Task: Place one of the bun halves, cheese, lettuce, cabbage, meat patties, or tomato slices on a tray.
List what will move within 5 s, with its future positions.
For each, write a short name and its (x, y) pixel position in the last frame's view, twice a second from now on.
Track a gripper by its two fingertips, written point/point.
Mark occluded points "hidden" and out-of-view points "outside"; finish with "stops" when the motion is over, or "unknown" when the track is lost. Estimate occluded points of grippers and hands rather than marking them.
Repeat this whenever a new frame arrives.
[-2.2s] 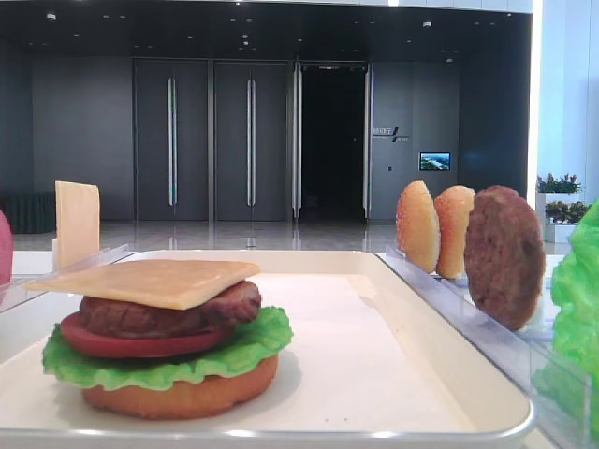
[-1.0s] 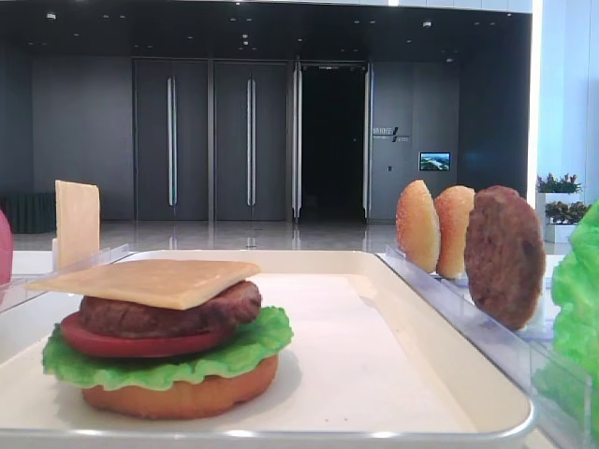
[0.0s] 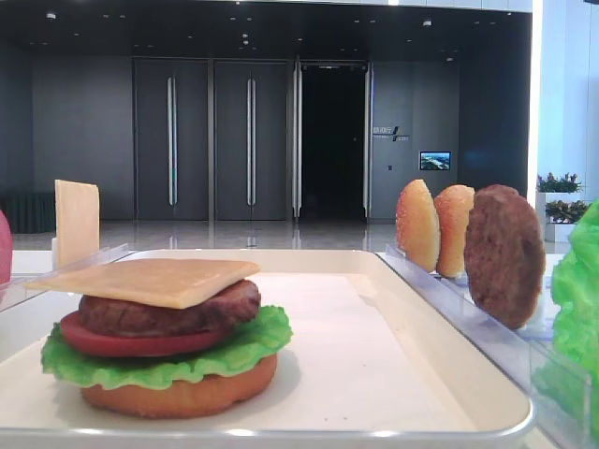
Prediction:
black two-finger gripper: outside outside (440, 30)/(487, 42) (408, 35)/(461, 47) (400, 69)/(457, 79) (391, 105)/(452, 115) (384, 140)/(444, 152) (379, 168)/(438, 181) (376, 188)/(436, 201) (380, 203)/(433, 214) (398, 209)/(430, 213)

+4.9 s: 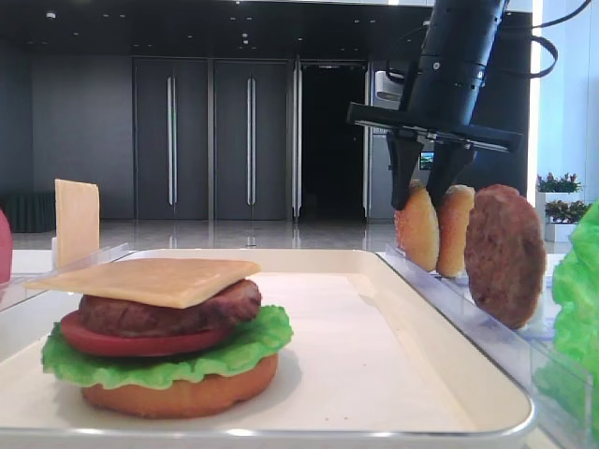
sesame top bun half: (416, 225) (418, 200) (423, 111) (438, 37) (453, 2) hidden hidden hidden (378, 65) (195, 109) hidden
black two-finger gripper: (398, 209)/(431, 213) (399, 182)/(430, 184) (405, 88)/(437, 90) (416, 17)/(451, 21) outside outside outside outside outside (139, 9)/(234, 0) outside

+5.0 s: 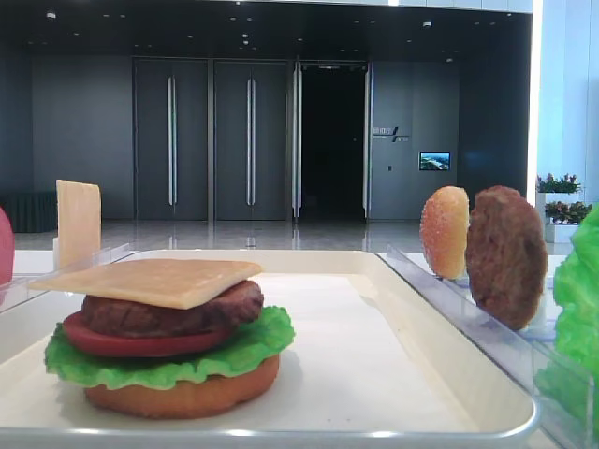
sesame top bun half: hidden (5, 0) (40, 83) (71, 156) (94, 178) (99, 196) (105, 211) (118, 212) (131, 213) (144, 215) (157, 232)
black two-finger gripper: outside outside (36, 52)/(73, 131) (70, 74)/(103, 145) (101, 103)/(132, 167) (105, 121)/(137, 184) (111, 137)/(144, 199) (125, 141)/(158, 201) (139, 145)/(172, 204) (151, 148)/(187, 209) (157, 150)/(220, 235)

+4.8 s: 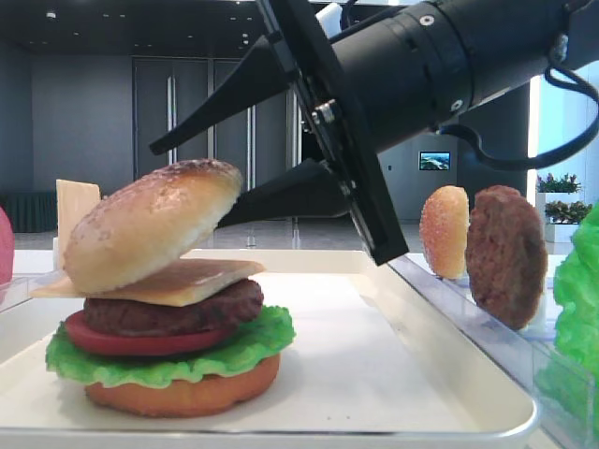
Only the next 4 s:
sesame top bun half: (153, 226) (167, 243) (174, 255) stops
black two-finger gripper: (151, 149)/(208, 227) (170, 151)/(246, 252) (263, 134)/(335, 193) outside outside outside outside outside outside

